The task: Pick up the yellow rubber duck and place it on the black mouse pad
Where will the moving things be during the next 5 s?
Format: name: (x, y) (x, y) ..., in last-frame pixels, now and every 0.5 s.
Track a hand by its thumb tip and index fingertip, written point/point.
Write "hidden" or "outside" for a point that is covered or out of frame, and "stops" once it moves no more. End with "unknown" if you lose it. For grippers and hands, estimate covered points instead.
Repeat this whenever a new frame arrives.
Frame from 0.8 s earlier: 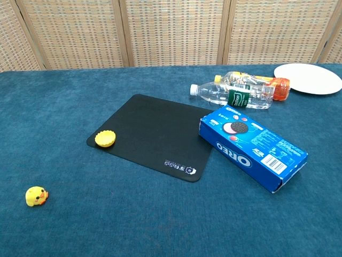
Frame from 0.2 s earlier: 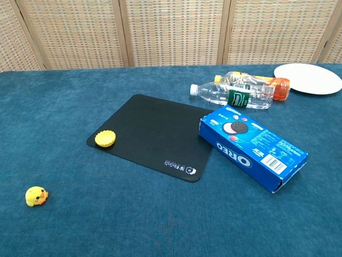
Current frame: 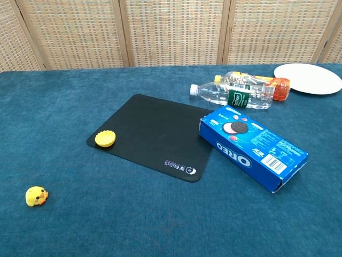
yellow rubber duck: (37, 197) (37, 197) (37, 197) (37, 197) (37, 197) (37, 197) (36, 198) (33, 200) (37, 177) (59, 141) (88, 130)
five-fingered robot hand: outside outside outside (0, 187)/(24, 159) (11, 196)/(35, 170) (19, 203)/(44, 178) (24, 207)/(45, 186) (26, 212)/(42, 193) (31, 188)/(46, 170) (55, 150)/(67, 136) (85, 137)/(94, 125)

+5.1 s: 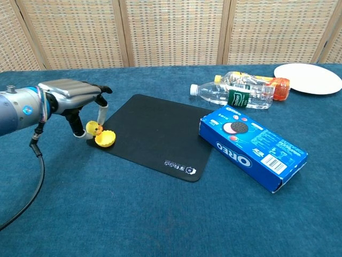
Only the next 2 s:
yellow rubber duck: (94, 128) (101, 134) (105, 137) stops
five-fingered robot hand: (91, 136)/(100, 124) (96, 134)/(115, 107) (69, 128)/(92, 80) (24, 119)/(45, 56) outside

